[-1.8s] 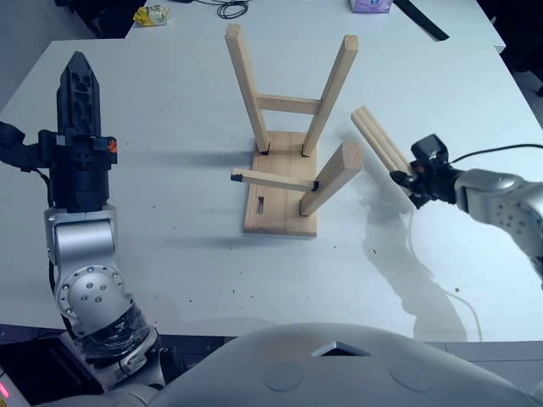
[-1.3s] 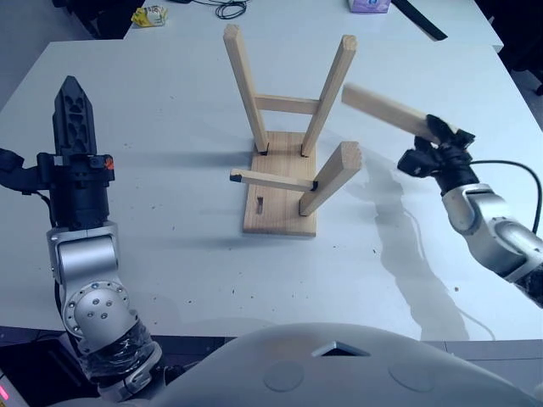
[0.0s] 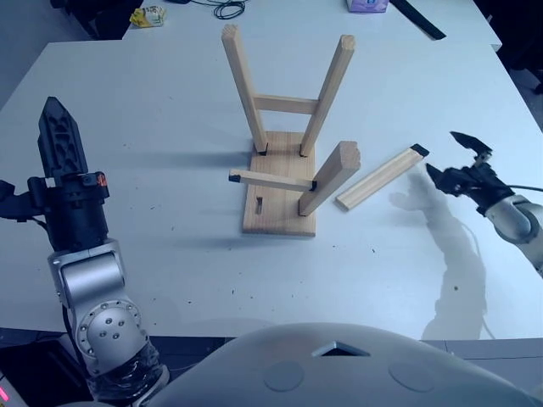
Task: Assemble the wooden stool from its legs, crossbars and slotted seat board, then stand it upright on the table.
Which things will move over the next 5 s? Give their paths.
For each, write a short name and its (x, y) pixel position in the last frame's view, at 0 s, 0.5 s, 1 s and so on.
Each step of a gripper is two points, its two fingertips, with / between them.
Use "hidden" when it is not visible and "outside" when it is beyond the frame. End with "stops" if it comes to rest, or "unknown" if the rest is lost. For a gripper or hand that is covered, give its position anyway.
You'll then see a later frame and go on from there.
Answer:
wooden leg with black tip: (382, 177) (384, 178) (384, 178) (384, 178) (389, 181) (410, 188) (403, 182) (400, 178) (400, 174) stops
left gripper: (51, 97)/(53, 99) (58, 98)/(60, 101) (63, 102)/(64, 105) (65, 105)/(67, 109) (69, 107)/(71, 110) (70, 108)/(73, 111) (69, 104)/(72, 107) (73, 98)/(75, 102) (78, 93)/(80, 96) (85, 90)/(86, 93) (94, 91)/(95, 94)
right gripper: (426, 164)/(450, 131) (394, 162)/(412, 125) (389, 167)/(400, 129) (391, 175)/(398, 139) (394, 181)/(398, 146) (414, 195)/(418, 160) (404, 193)/(412, 159) (395, 174)/(407, 144) (388, 151)/(405, 125) (389, 141)/(408, 120) (404, 175)/(419, 155)

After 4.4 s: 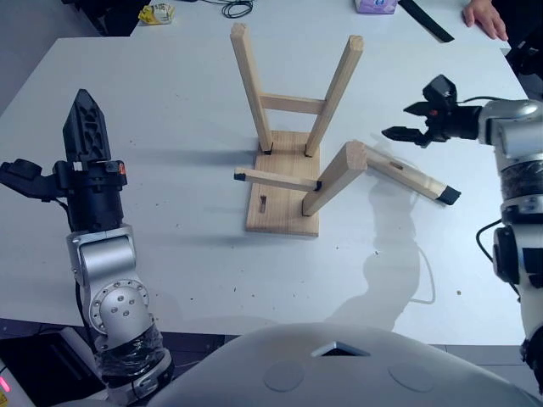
wooden leg with black tip: (400, 171) (400, 171) (400, 172) (397, 177) hidden hidden hidden (260, 55) (258, 53) (257, 46) (232, 57)
left gripper: (82, 89)/(84, 92) (93, 93)/(94, 96) (98, 87)/(99, 89) (108, 78)/(109, 81) (144, 29)/(141, 30) (190, 7)/(185, 4) (251, 26)/(248, 15) (286, 39)/(285, 22) (281, 33)/(279, 17) (272, 20)/(268, 5) (251, 44)/(246, 25)
right gripper: (382, 132)/(403, 110) (407, 171)/(422, 152) (397, 188)/(414, 167) (400, 174)/(417, 163) (395, 65)/(410, 61) (376, 23)/(388, 17) (337, 80)/(345, 59) (314, 116)/(319, 84) (311, 115)/(316, 83) (305, 104)/(312, 72) (337, 76)/(349, 45)

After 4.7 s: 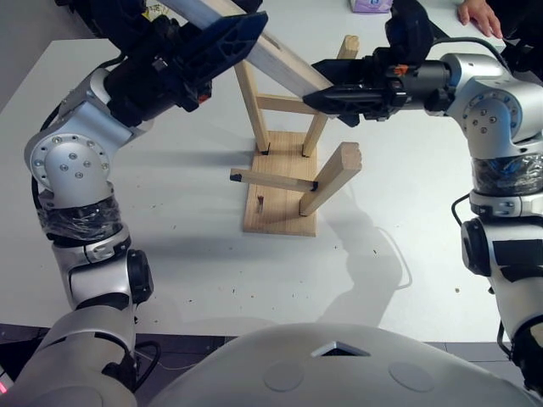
wooden leg with black tip: (256, 42) (215, 66) (187, 95) (207, 143) (219, 162) (211, 166) (214, 172) (220, 178) (223, 185) (217, 180) (214, 175)
partly assembled wooden stool: (291, 146) (291, 146) (291, 146) (291, 147) (292, 149) (292, 149) (294, 148) (297, 146) (298, 148) (288, 145) (279, 141)
left gripper: (267, 15)/(263, 0) (240, 63)/(235, 42) (221, 111)/(216, 87) (234, 157)/(232, 133) (246, 176)/(244, 152) (239, 179)/(235, 155) (243, 188)/(240, 162) (250, 194)/(246, 168) (253, 200)/(248, 174) (247, 194)/(241, 169) (243, 188)/(236, 164)
right gripper: (302, 98)/(311, 65) (360, 62)/(374, 31) (414, 29)/(434, 3) (446, 16)/(470, 0) (452, 9)/(478, 0) (457, 1)/(484, 0) (453, 0)/(480, 0) (448, 3)/(475, 0) (450, 10)/(477, 0) (442, 39)/(470, 23) (426, 43)/(453, 29)

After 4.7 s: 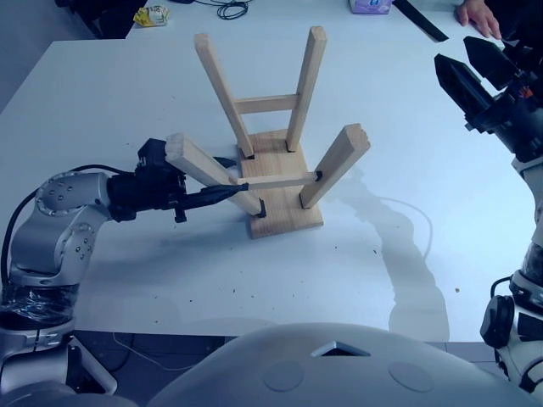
wooden leg with black tip: (214, 174) (213, 175) (213, 176) (213, 176) (215, 172) (217, 168) (219, 164) (222, 162) (223, 158) (223, 153) (223, 153)
partly assembled wooden stool: (282, 142) (278, 140) (274, 138) (269, 135) (263, 131) (256, 126) (254, 123) (255, 123) stops
left gripper: (243, 187)/(237, 164) (243, 189)/(236, 165) (242, 190)/(235, 165) (242, 190)/(235, 165) (243, 184)/(233, 160) (245, 177)/(232, 155) (247, 172)/(234, 151) (250, 169)/(237, 148) (249, 166)/(237, 146) stops
right gripper: (437, 55)/(465, 37) (419, 35)/(444, 24) (401, 16)/(424, 11) (376, 9)/(396, 9) (324, 54)/(338, 52) (272, 98)/(280, 96) (248, 140)/(253, 138) (245, 150)/(250, 147) (251, 143)/(255, 140) (260, 139)/(264, 136) (245, 128)/(250, 125)

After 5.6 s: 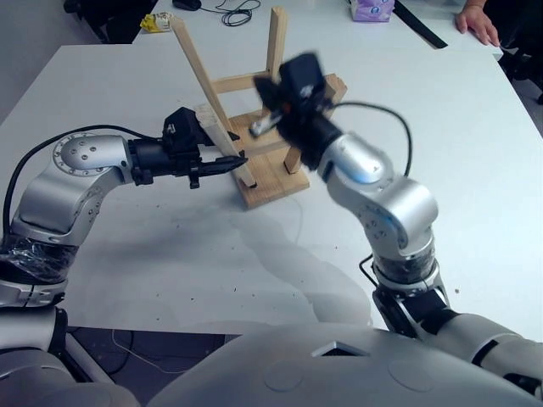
wooden leg with black tip: (226, 145) (226, 144) (227, 144) (228, 144) (230, 144) (234, 151) (237, 159) (238, 162) (229, 176) (211, 183) (209, 184)
partly assembled wooden stool: (262, 117) (263, 116) (265, 116) (266, 116) (268, 116) (265, 118) (260, 120) (263, 123) (265, 133) (262, 140) (261, 141)
left gripper: (249, 159)/(240, 137) (249, 159)/(241, 137) (249, 159)/(242, 136) (250, 159)/(244, 136) (252, 159)/(245, 136) (246, 184)/(235, 159) (236, 187)/(216, 164) (234, 159)/(204, 148) (225, 181)/(199, 171) (139, 81)/(100, 92) (198, 16)/(165, 18)
right gripper: (254, 79)/(260, 76) (251, 101)/(257, 98) (249, 123)/(254, 120) (249, 131)/(254, 128) (248, 112)/(253, 110) (311, 63)/(316, 60) (371, 60)/(375, 57) (347, 124)/(350, 119) (325, 145)/(328, 138) (397, 77)/(401, 73) (361, 40)/(366, 36)

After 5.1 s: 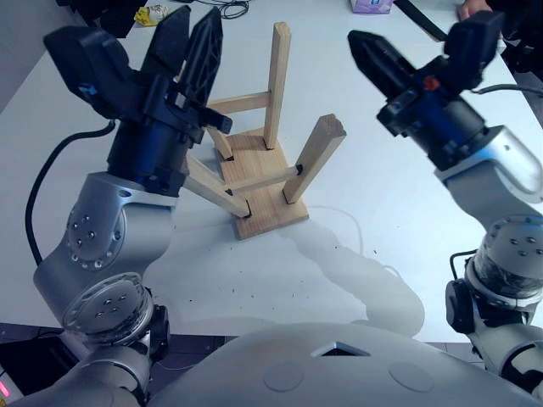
wooden leg with black tip: (209, 184) (209, 184) (207, 178) (206, 173) (206, 169) (207, 162) (208, 155) (209, 152) (210, 152) (213, 151) (217, 150)
partly assembled wooden stool: (261, 141) (261, 141) (262, 137) (263, 135) (263, 134) (265, 130) (267, 125) (268, 124) (270, 124) (273, 125) (277, 125)
left gripper: (217, 7)/(187, 5) (199, 29)/(192, 30) (201, 13)/(193, 13) (201, 7)/(193, 7) (185, 37)/(178, 38) (119, 51)/(112, 52) (53, 65)/(46, 67) (72, 101)/(65, 103) (135, 132)/(129, 134) (153, 88)/(148, 90) (172, 44)/(166, 46)
right gripper: (348, 36)/(352, 31) (308, 0)/(313, 0) (303, 28)/(307, 26) (301, 52)/(305, 48) (318, 56)/(322, 52) (350, 68)/(354, 64) (381, 79)/(386, 75) (391, 103)/(397, 100) (385, 124)/(390, 121) (368, 99)/(372, 95) (351, 74)/(354, 69)

